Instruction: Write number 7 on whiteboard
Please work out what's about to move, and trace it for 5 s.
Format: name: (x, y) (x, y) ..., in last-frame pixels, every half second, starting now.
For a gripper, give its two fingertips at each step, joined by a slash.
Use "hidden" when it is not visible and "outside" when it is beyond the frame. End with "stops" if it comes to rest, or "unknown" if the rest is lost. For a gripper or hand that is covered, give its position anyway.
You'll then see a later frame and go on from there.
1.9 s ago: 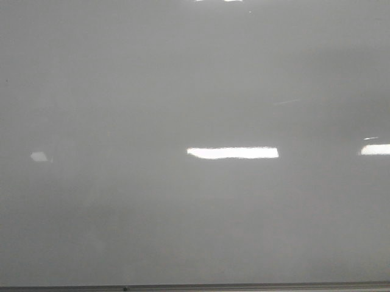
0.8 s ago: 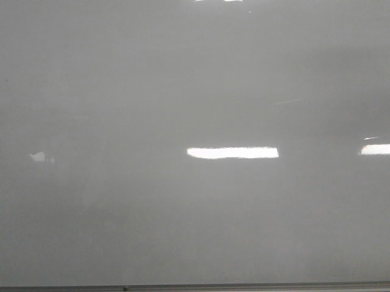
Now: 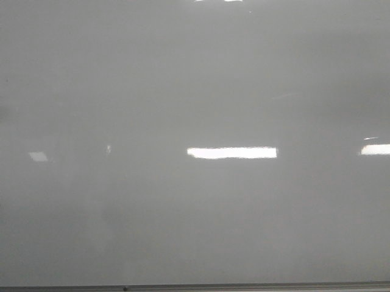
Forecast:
whiteboard marker with taped red piece: hidden hidden hidden (140, 73) (141, 72) (143, 70) (180, 50) (224, 26) (266, 3) (239, 12) (220, 27)
right gripper: outside outside outside (312, 73)/(274, 42) (188, 49)/(172, 34) (177, 42)/(166, 31) outside outside outside outside (236, 19)/(232, 12)

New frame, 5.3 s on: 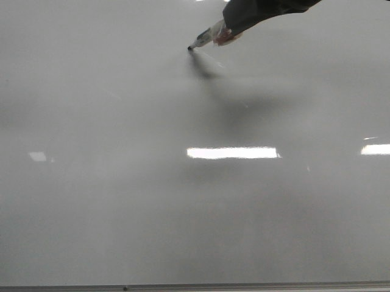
whiteboard marker with taped red piece: (218, 33) (240, 55) (262, 77) (297, 84) (328, 74) (325, 76) (265, 64) (152, 29) hidden hidden hidden
left gripper: outside outside outside outside (222, 91)/(187, 77) (354, 157)/(340, 132) (276, 123)/(278, 104) (152, 68)/(140, 66) outside outside outside
right gripper: (233, 27)/(229, 18) (261, 45)/(256, 35) (289, 63)/(283, 52) (306, 74)/(300, 62) outside outside outside outside outside outside outside

